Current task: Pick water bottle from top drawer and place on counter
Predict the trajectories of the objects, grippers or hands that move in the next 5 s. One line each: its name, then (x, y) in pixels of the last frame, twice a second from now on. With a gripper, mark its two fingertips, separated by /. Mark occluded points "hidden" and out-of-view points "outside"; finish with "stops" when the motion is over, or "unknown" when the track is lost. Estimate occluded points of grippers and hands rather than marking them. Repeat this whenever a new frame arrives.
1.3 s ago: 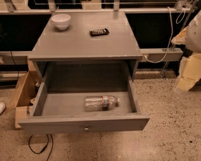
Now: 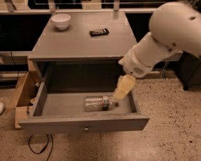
clear plastic water bottle: (101, 103) (101, 103) (101, 103) (101, 103) (101, 103) (101, 103) (101, 103) (102, 93) (104, 75) (106, 54) (108, 33)
robot gripper with yellow fingers: (116, 99)/(119, 63) (100, 102)/(106, 67) (97, 105)/(102, 71) (94, 109)/(99, 81) (94, 111)/(97, 87) (95, 112)/(98, 91) (97, 110)/(99, 96) (98, 99)/(100, 86) (99, 82)/(102, 68) (102, 61)/(104, 46) (104, 41)/(106, 24)

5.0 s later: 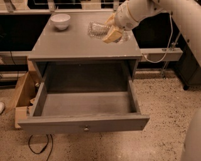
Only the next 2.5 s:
clear plastic water bottle: (108, 33) (109, 35) (109, 36) (109, 38) (109, 39) (106, 41)
robot gripper with yellow fingers: (104, 41)/(106, 24) (104, 42)/(106, 27) (104, 43)/(107, 29) (104, 44)/(107, 31) (103, 44)/(106, 32) (102, 46)/(107, 32)

